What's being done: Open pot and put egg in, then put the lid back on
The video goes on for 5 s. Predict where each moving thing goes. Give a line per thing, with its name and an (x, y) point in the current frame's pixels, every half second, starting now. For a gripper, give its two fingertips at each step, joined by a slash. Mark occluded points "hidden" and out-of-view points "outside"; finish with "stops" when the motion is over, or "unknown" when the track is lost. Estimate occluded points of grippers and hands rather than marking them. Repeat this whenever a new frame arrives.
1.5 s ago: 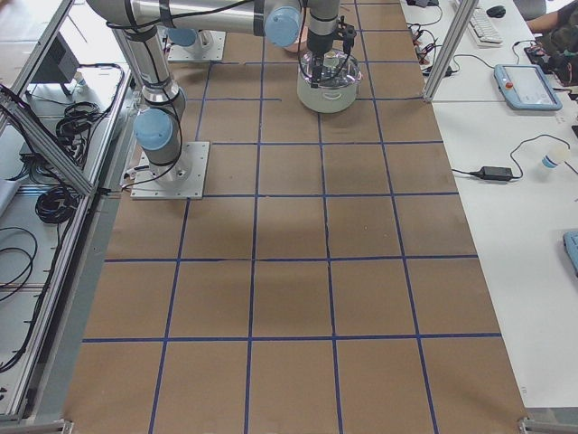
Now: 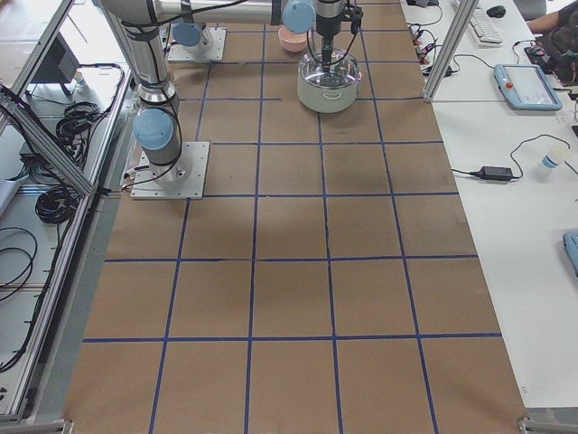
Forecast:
glass pot lid: (330, 69) (330, 69) (330, 69) (330, 68) (330, 68) (330, 67) (332, 64) (335, 65) (340, 72) (340, 78) (339, 84)
robot's left gripper: outside outside/(295, 8) (290, 19)/(290, 29) (291, 31)/(291, 42) (291, 32)/(291, 42) (291, 33)/(291, 43) (292, 30)/(293, 40) (291, 32)/(292, 42) stops
robot's right gripper: (328, 53)/(326, 72) (332, 47)/(330, 63) (335, 46)/(334, 62) (332, 47)/(332, 62) (330, 49)/(329, 63) (330, 53)/(329, 62) (332, 51)/(331, 59) (338, 47)/(337, 56) (342, 55)/(342, 65) (340, 66)/(341, 77) (339, 70)/(339, 80)

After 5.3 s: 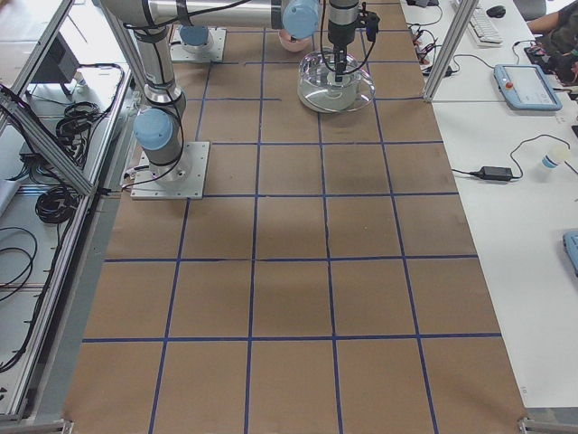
robot's left gripper: (293, 35)/(293, 45) (293, 37)/(293, 47) (293, 38)/(293, 48) (293, 41)/(293, 47) (293, 41)/(294, 47) (294, 41)/(294, 46) (298, 29)/(299, 35) (298, 13)/(298, 18) (318, 19)/(319, 25) (332, 50)/(333, 57) (331, 72)/(332, 78)

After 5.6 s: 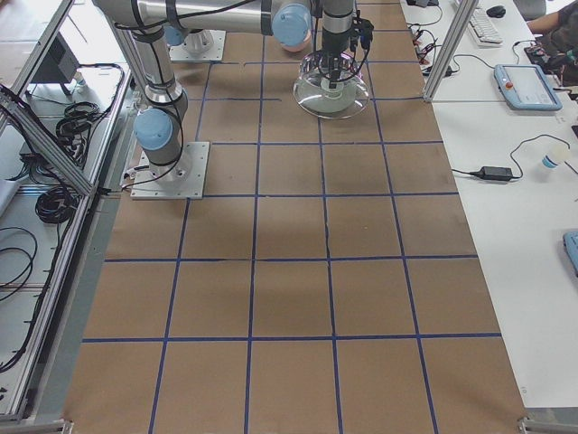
glass pot lid: (331, 94) (332, 87) (332, 81) (333, 71) (335, 61) (333, 60) (331, 60) (331, 62) (331, 63) (331, 63) (330, 68)
robot's left gripper: (330, 72)/(331, 81) (330, 52)/(330, 63) (313, 19)/(312, 30) outside/(291, 10) outside outside outside stops
robot's right gripper: (332, 77)/(333, 87) (332, 77)/(333, 87) (331, 71)/(332, 82) (336, 52)/(335, 61) (336, 45)/(334, 55) (335, 46)/(333, 55) (333, 47)/(331, 56) stops

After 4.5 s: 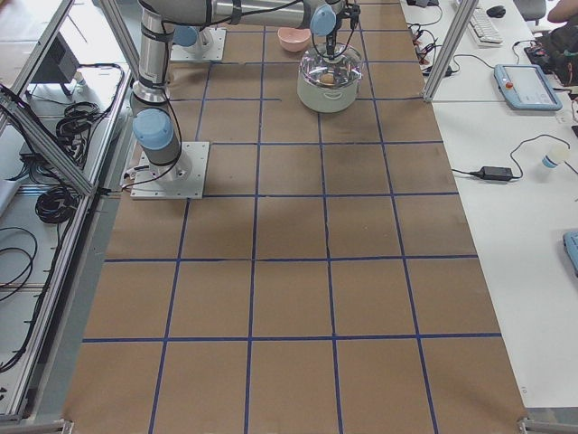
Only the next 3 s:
robot's right gripper: (333, 50)/(331, 59) (332, 50)/(331, 59) (333, 48)/(332, 60) (339, 47)/(338, 60) (342, 51)/(342, 69) (340, 58)/(340, 77) (338, 58)/(338, 77)

